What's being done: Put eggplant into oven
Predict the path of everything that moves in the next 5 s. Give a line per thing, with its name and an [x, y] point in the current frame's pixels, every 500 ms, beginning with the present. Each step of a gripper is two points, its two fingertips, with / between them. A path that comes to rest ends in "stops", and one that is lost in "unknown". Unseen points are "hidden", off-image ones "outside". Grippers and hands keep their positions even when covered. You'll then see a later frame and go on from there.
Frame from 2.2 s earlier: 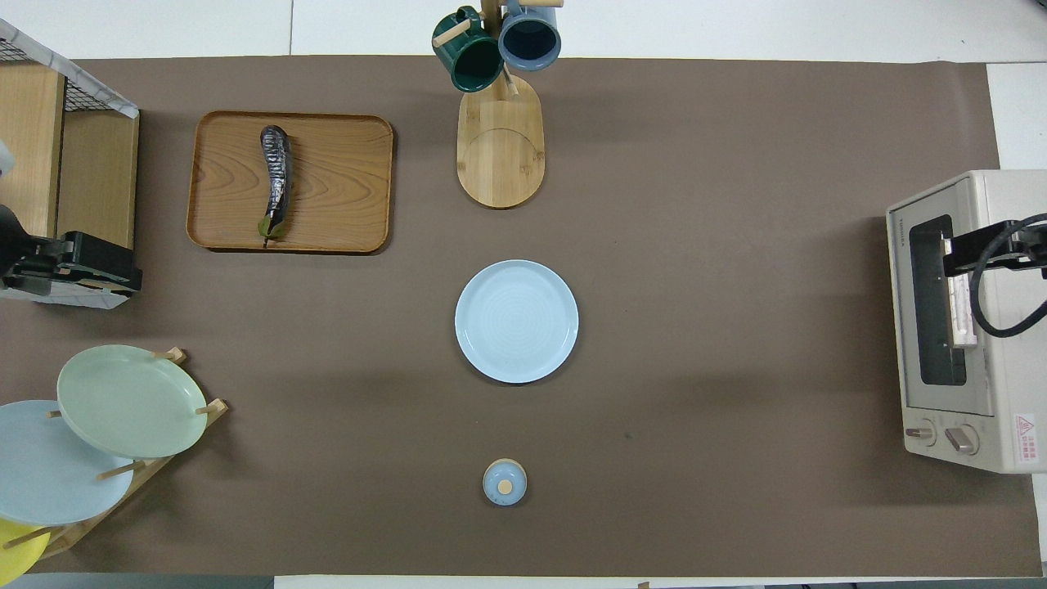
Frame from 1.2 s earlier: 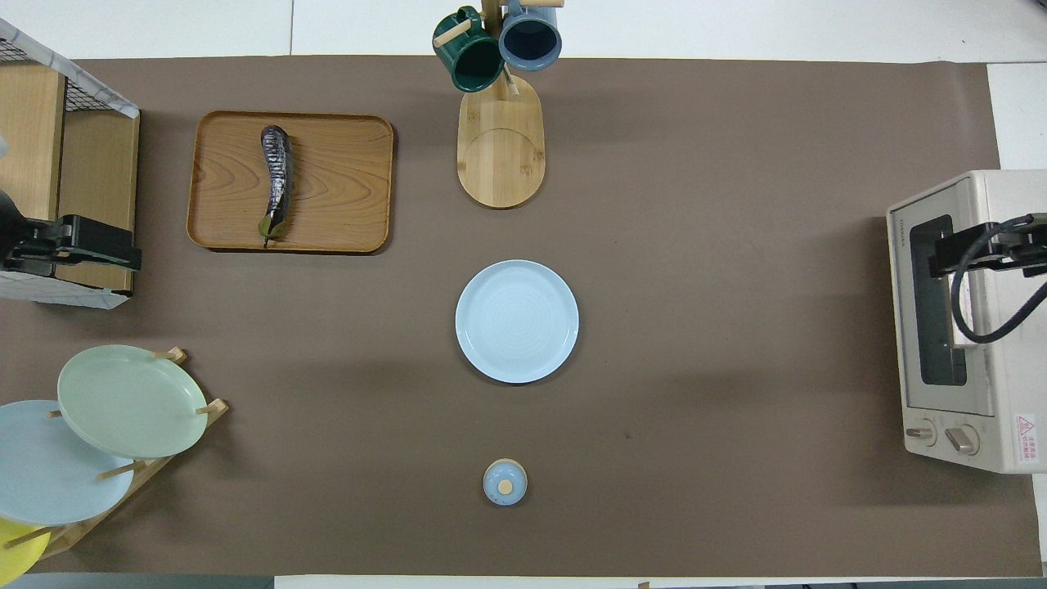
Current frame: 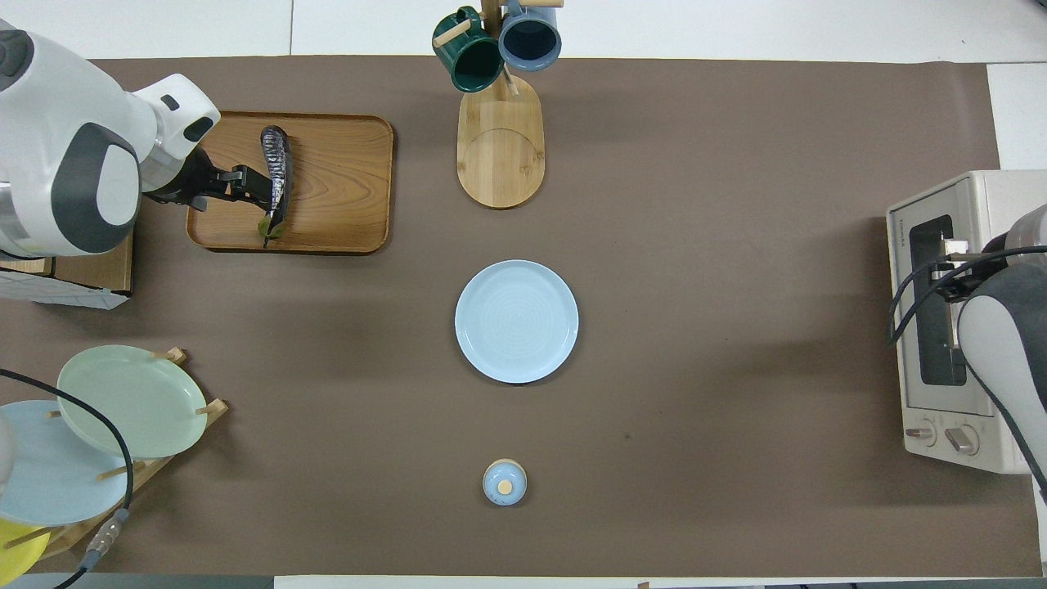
dark purple eggplant: [277, 182] [277, 182] [277, 182] [272, 175] [319, 207] [413, 263] [513, 319] stops
oven door with glass window: [941, 298] [938, 298] [900, 300] [867, 303] [850, 307] stops
robot's left gripper: [262, 201]/[201, 203] [303, 195]/[249, 189] [303, 202]/[263, 196] [285, 191]/[270, 190] [318, 222]/[301, 224] [481, 293]/[463, 295] [529, 329]/[514, 330] [528, 318]/[480, 320] [352, 239]/[288, 244] [251, 226]/[187, 229] [216, 228]/[144, 228]
robot's right gripper: [952, 292]/[951, 292] [949, 295]/[949, 295] [892, 297]/[891, 297] [809, 296]/[809, 296] [781, 298]/[781, 298] [746, 280]/[746, 280] [714, 276]/[714, 276] [711, 274]/[709, 274] [609, 273]/[599, 273] [445, 293]/[435, 293] [460, 311]/[438, 314]

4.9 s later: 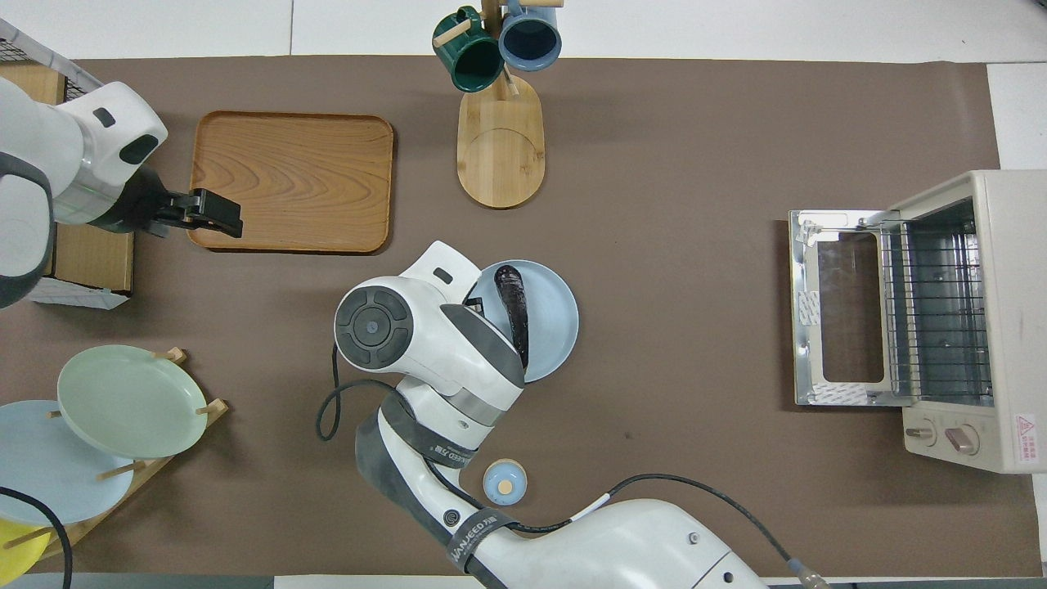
dark purple eggplant: [515, 321] [515, 321] [552, 308] [695, 236] hidden hidden hidden hidden [937, 288] stops
light blue plate: [517, 321] [517, 321] [561, 307] [707, 244] hidden hidden [920, 289] hidden [932, 294] stops
robot's left gripper: [233, 226]/[165, 227] [156, 253]/[74, 254] [167, 265]/[87, 266] [137, 259]/[49, 257] [134, 258]/[46, 257] [129, 258]/[41, 258] [128, 258]/[40, 258] stops
robot's right gripper: [452, 310]/[432, 313] [473, 324]/[453, 327] [491, 325]/[490, 325] [659, 252]/[658, 252] [790, 292]/[788, 292] [872, 306]/[871, 307] [870, 308]/[865, 309] [861, 290]/[832, 300] [780, 284]/[780, 285] [770, 302]/[769, 302] [775, 310]/[774, 310]

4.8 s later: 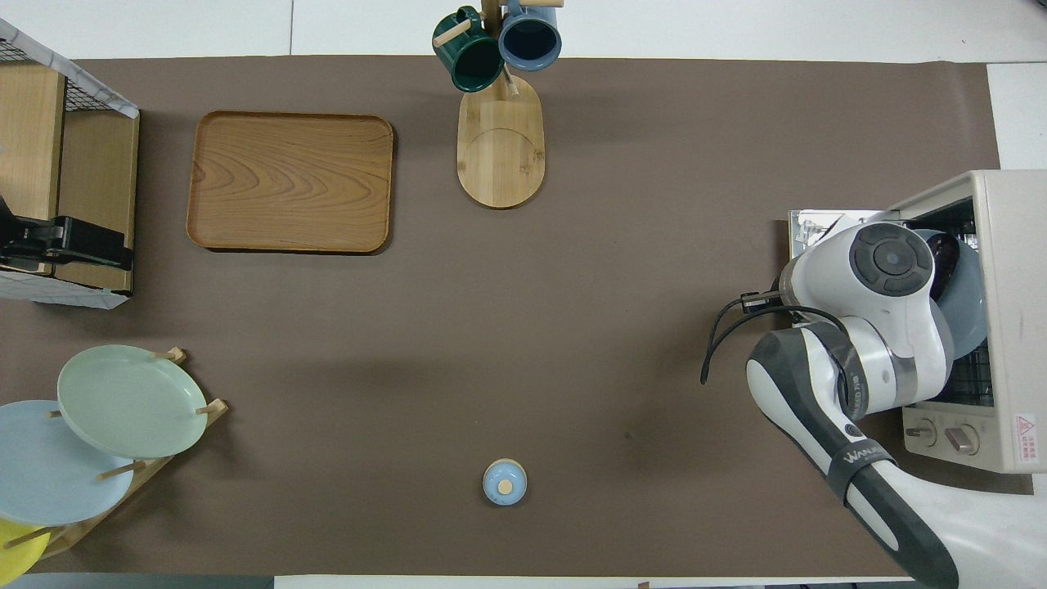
light blue plate: [932, 294] [932, 294] hidden hidden [978, 294] stops
oven door with glass window: [847, 308] [848, 307] [862, 304] [901, 299] [934, 298] stops
robot's right gripper: [769, 305]/[769, 305] [781, 309]/[781, 309] [805, 300]/[805, 300] [878, 294]/[877, 294] [950, 292]/[950, 292] [988, 289]/[959, 296] [1017, 281]/[937, 299] [1024, 281]/[944, 299] [1027, 280]/[945, 296] [1033, 272]/[949, 286] [1009, 258]/[921, 272]

